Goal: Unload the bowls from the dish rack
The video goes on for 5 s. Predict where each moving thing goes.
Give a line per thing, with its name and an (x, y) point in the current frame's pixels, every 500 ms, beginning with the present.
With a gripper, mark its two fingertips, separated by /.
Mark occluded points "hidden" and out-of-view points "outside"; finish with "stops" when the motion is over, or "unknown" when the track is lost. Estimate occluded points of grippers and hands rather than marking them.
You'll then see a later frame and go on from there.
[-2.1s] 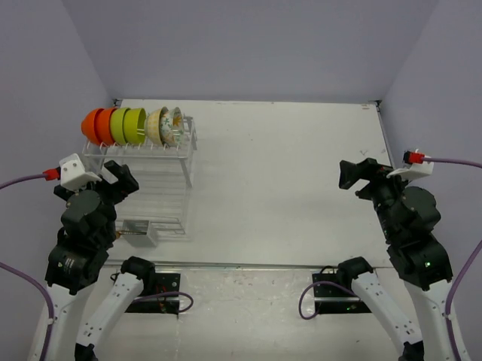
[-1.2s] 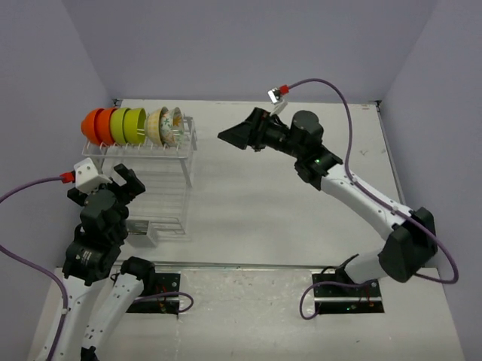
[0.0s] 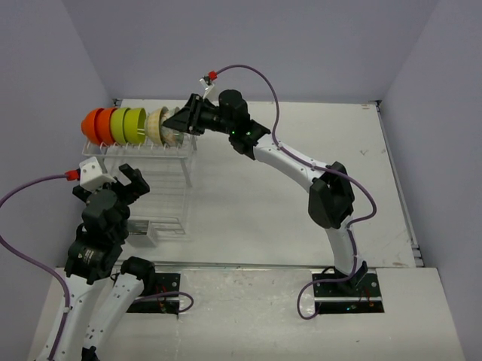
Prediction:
floral white bowl: (172, 126) (169, 124) (172, 123) (186, 118) (259, 97) (276, 130) (274, 137) stops
robot's right gripper: (164, 125)/(167, 126) (167, 124)/(167, 124) (172, 125)/(172, 125) (176, 121)/(176, 121) (252, 93)/(253, 93) (270, 136)/(270, 136) (267, 143)/(269, 142) (253, 135)/(269, 128) (178, 118)/(188, 120) (164, 130)/(173, 133) (147, 121)/(157, 123)

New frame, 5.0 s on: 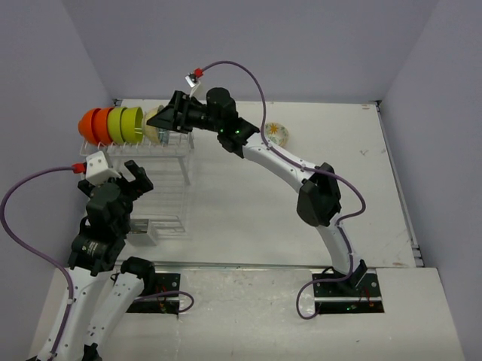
yellow and blue patterned bowl: (155, 124) (155, 124) (155, 125) (154, 122) (180, 98) (227, 90) (269, 108) (271, 118) (275, 133) stops
robot's right gripper: (147, 123)/(157, 125) (147, 125)/(151, 127) (151, 124)/(152, 124) (154, 122)/(154, 122) (167, 103)/(167, 103) (244, 71)/(244, 71) (261, 118)/(261, 118) (265, 126)/(265, 126) (268, 137)/(269, 137) (267, 140)/(269, 139) (259, 140)/(272, 130)

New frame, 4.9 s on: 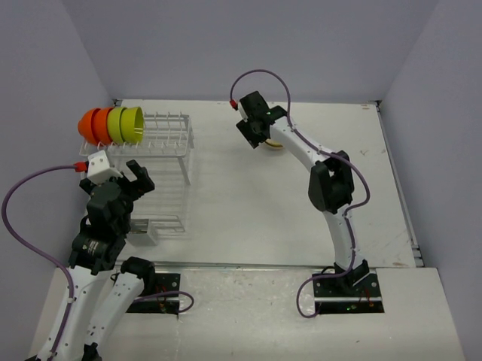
green bowl: (132, 125) (132, 125) hidden (132, 125) (132, 125) (132, 125) (132, 125) (132, 124) (133, 124) (137, 123) (141, 122)
green bowl: (118, 125) (118, 125) (118, 125) (118, 125) (118, 125) (118, 125) (118, 125) (119, 125) (120, 124) (124, 124) (129, 123)
orange bowl: (105, 126) (105, 126) (105, 126) (105, 126) (105, 126) (105, 126) (105, 126) (105, 126) (106, 125) (110, 124) (115, 124)
orange bowl: (90, 126) (90, 126) (90, 126) (90, 126) (90, 126) (90, 126) (90, 126) (90, 126) (91, 126) (96, 125) (101, 124)
robot's left gripper: (114, 179)/(144, 168) (105, 156)/(138, 144) (131, 120)/(164, 118) (123, 115)/(151, 115) (121, 116)/(145, 117) (124, 118)/(142, 119) (123, 120)/(137, 121) (126, 119)/(130, 120) (125, 119)/(125, 119) (133, 119)/(133, 119) (138, 115)/(138, 115)
robot's right gripper: (257, 142)/(270, 132) (250, 138)/(267, 129) (241, 154)/(255, 147) (240, 159)/(252, 152) (238, 163)/(249, 157) (238, 164)/(247, 158) (237, 167)/(245, 161) (236, 167)/(245, 162) (236, 169)/(244, 163) stops

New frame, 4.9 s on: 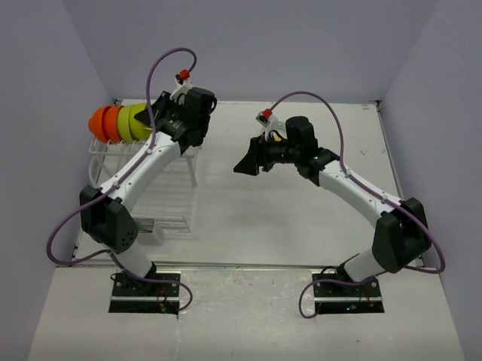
green bowl: (141, 122) (142, 119) (154, 111) (186, 99) (222, 121) (245, 122) (266, 121) (332, 135) (328, 143) (325, 147) (325, 147)
robot's left gripper: (137, 116)/(138, 116) (139, 113)/(140, 113) (148, 106)/(148, 106) (166, 93)/(166, 93) (204, 117)/(204, 117) (211, 120)/(211, 120) (190, 113)/(221, 115) (129, 116)/(164, 109) (124, 122)/(159, 116) (126, 121)/(160, 119) (121, 116)/(140, 117)
robot's right gripper: (234, 169)/(243, 163) (231, 167)/(244, 159) (231, 164)/(245, 156) (230, 148)/(245, 141) (233, 93)/(251, 88) (241, 120)/(243, 120) (269, 120)/(269, 120) (344, 143)/(344, 143) (335, 150)/(340, 153) (335, 133)/(356, 142) (304, 133)/(324, 137)

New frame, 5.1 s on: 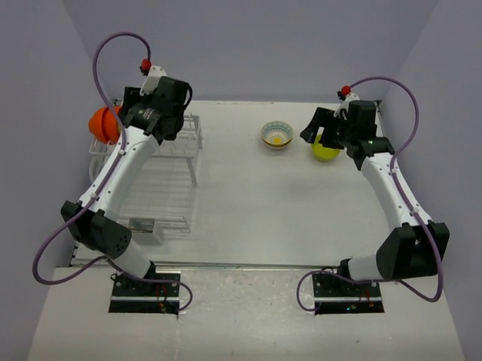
green bowl: (130, 124) (130, 124) (131, 121) (140, 112) (177, 106) (227, 117) (244, 128) (285, 122) (333, 124) (327, 138) (326, 140)
robot's left gripper: (119, 117)/(135, 117) (122, 121)/(126, 122) (121, 121)/(123, 122) (133, 109)/(134, 110) (160, 102)/(161, 102) (213, 114)/(214, 114) (223, 125)/(224, 125) (174, 115)/(207, 116) (98, 125)/(133, 113) (123, 123)/(157, 117) (125, 125)/(159, 120)
robot's right gripper: (302, 134)/(321, 137) (299, 131)/(318, 133) (295, 131)/(312, 131) (296, 130)/(313, 130) (281, 132)/(293, 132) (238, 113)/(259, 108) (255, 124)/(257, 124) (290, 118)/(292, 119) (346, 136)/(347, 137) (336, 144)/(338, 145) (335, 145)/(337, 146)

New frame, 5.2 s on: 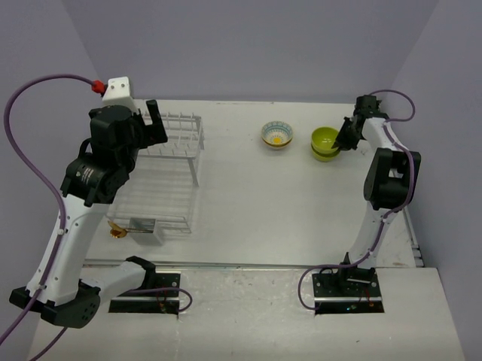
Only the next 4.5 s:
orange bowl: hidden hidden (119, 124) (119, 124) (119, 124) (119, 124) (117, 124) (117, 122) (126, 120) (141, 111)
orange bowl: hidden (103, 124) (103, 124) (103, 124) (103, 124) (103, 124) (103, 124) (104, 124) (113, 120) (123, 119)
white wire dish rack: (148, 173) (148, 173) (148, 173) (148, 173) (148, 173) (148, 173) (148, 173) (148, 173) (154, 173) (159, 173)
robot's left gripper: (124, 127)/(159, 122) (123, 129)/(158, 124) (122, 131)/(156, 125) (121, 130)/(156, 124) (113, 120)/(146, 114) (112, 112)/(126, 111) (110, 120)/(116, 120) (109, 123)/(109, 123) (122, 117)/(122, 117) (136, 107)/(136, 107)
robot's right gripper: (335, 148)/(336, 148) (330, 144)/(338, 149) (338, 138)/(346, 142) (338, 148)/(338, 148) (327, 117)/(329, 117) (302, 140)/(305, 140) (300, 137)/(303, 138) stops

